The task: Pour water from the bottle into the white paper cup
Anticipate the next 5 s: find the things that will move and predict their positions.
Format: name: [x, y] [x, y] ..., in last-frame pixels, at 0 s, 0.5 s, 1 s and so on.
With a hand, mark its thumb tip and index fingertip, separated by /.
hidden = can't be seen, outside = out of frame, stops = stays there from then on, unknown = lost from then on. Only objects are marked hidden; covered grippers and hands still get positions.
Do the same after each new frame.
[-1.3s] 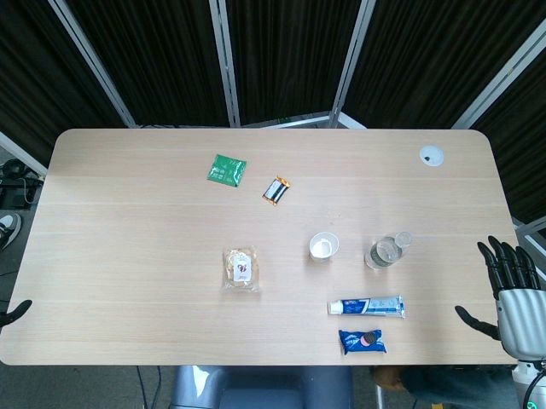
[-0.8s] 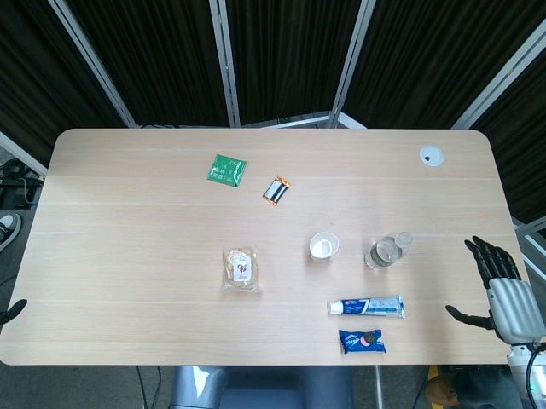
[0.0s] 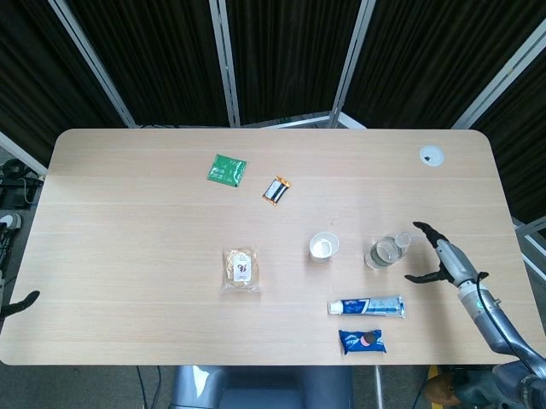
clear plastic water bottle: [386, 251] [386, 251] [386, 247] [387, 236] [384, 228] [376, 227] [376, 227] [379, 226] [382, 223] [384, 222] [385, 220]
right robot hand: [405, 276]/[414, 223] [383, 273]/[391, 221] [371, 258]/[378, 222] [371, 244]/[376, 221] [372, 240]/[375, 213] [374, 239]/[368, 208] [375, 239]/[365, 208] [376, 238]/[366, 207] [378, 236]/[369, 205] stops

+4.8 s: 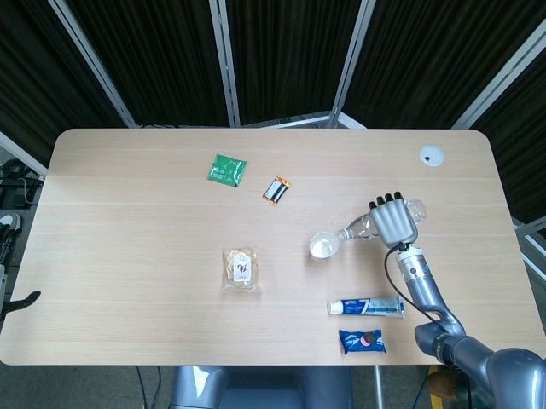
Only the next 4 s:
clear plastic water bottle: [385, 221] [386, 220] [385, 221] [372, 220] [370, 220] [374, 213] [378, 212] stops
right robot hand: [380, 235]/[371, 204] [380, 235]/[371, 203] [380, 235]/[371, 204] [366, 235]/[365, 204] [352, 225]/[365, 200] [356, 215]/[370, 195] [362, 213]/[375, 185] [363, 219]/[383, 180] [378, 237]/[395, 189]

